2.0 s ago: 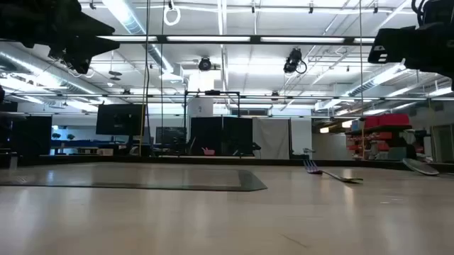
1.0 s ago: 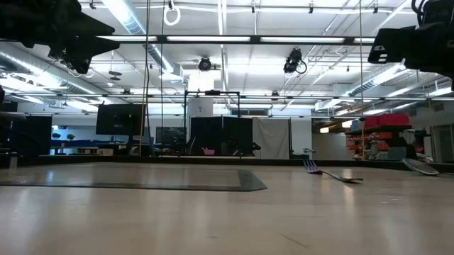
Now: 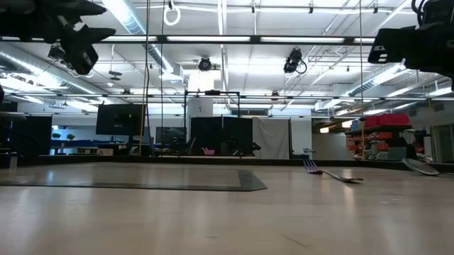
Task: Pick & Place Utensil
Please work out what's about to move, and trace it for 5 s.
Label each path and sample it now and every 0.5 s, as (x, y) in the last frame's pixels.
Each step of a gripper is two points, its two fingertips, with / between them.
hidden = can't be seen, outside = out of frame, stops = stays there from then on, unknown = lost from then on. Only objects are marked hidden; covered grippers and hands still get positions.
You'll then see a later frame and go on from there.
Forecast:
dark bowl: hidden hidden hidden hidden hidden hidden hidden hidden hidden (3, 23) (52, 38)
robot's left gripper: (114, 30)/(104, 10) outside outside outside outside outside outside outside outside outside outside

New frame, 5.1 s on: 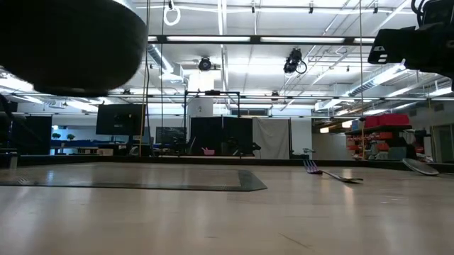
dark bowl: (68, 43) (115, 106) (115, 126) (115, 127) (116, 127) (118, 127) (115, 134) (112, 141) stops
robot's left gripper: outside (85, 96)/(84, 96) (82, 114)/(80, 114) (84, 115)/(82, 115) (85, 115)/(82, 115) (85, 120)/(83, 120) (78, 131)/(73, 131) (83, 122)/(62, 122) (101, 23)/(74, 7) outside outside
robot's right gripper: (381, 34)/(379, 34) (381, 34)/(379, 34) (380, 35)/(379, 35) (380, 35)/(379, 35) (380, 35)/(379, 35) (380, 35)/(379, 35) (381, 35)/(379, 35) (380, 35)/(379, 35) (380, 35)/(379, 35) (370, 37)/(369, 37) (370, 16)/(369, 16)

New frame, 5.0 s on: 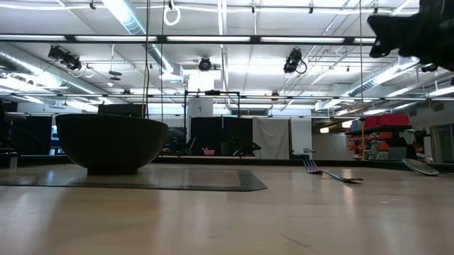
tall dark cup: hidden hidden hidden hidden hidden hidden hidden hidden hidden (404, 62) (268, 86)
robot's right gripper: (370, 16)/(369, 16) outside outside outside outside outside outside outside outside outside/(432, 57) (243, 57)/(247, 69)

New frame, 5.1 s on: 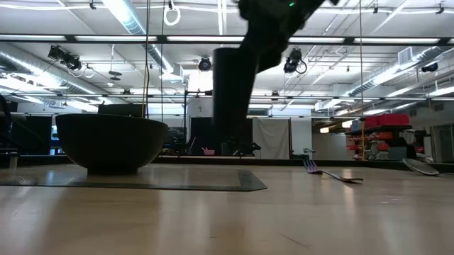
tall dark cup: (233, 92) (217, 125) (219, 135) (219, 135) (219, 134) (214, 130) (209, 129) (214, 134) stops
robot's right gripper: (231, 66)/(236, 78) (212, 102)/(221, 110) (214, 112)/(224, 121) (212, 111)/(225, 120) (216, 112)/(228, 122) (208, 105)/(220, 115) (204, 109)/(217, 119) (212, 120)/(223, 129) (221, 127)/(229, 134) (262, 139)/(262, 139) (412, 91)/(400, 103)

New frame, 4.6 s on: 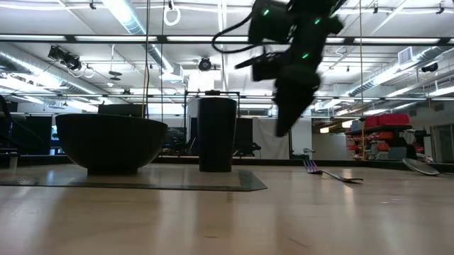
pink straw: hidden hidden hidden hidden hidden hidden hidden (269, 35) (227, 44) (220, 87) (220, 99)
robot's right gripper: (285, 133)/(280, 134) (447, 87)/(437, 99) outside outside outside outside (448, 104)/(447, 106) outside (229, 20)/(229, 21) (219, 55)/(221, 58) (246, 44)/(255, 54)

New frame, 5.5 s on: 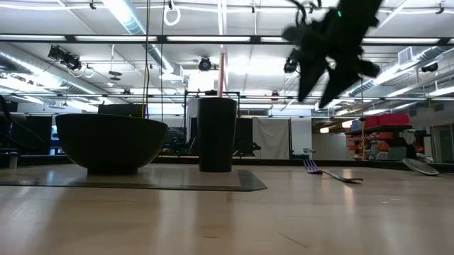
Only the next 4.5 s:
metal fork: (332, 174) (332, 174) (334, 174) (332, 168) (317, 138) (298, 93) (285, 70) (259, 48) (252, 37) hidden
robot's left gripper: outside outside outside outside outside (193, 24)/outside (230, 68)/(246, 32) (246, 62)/(258, 25) (248, 49)/(253, 26) (245, 21)/(246, 20)
robot's right gripper: (300, 103)/(319, 109) (311, 170)/(328, 169) (315, 176)/(324, 176) (320, 176)/(321, 176) (306, 136)/(306, 136) (313, 100)/(312, 100) (285, 71)/(284, 69) (259, 52)/(258, 50) (250, 42)/(249, 40) (239, 16)/(233, 6)

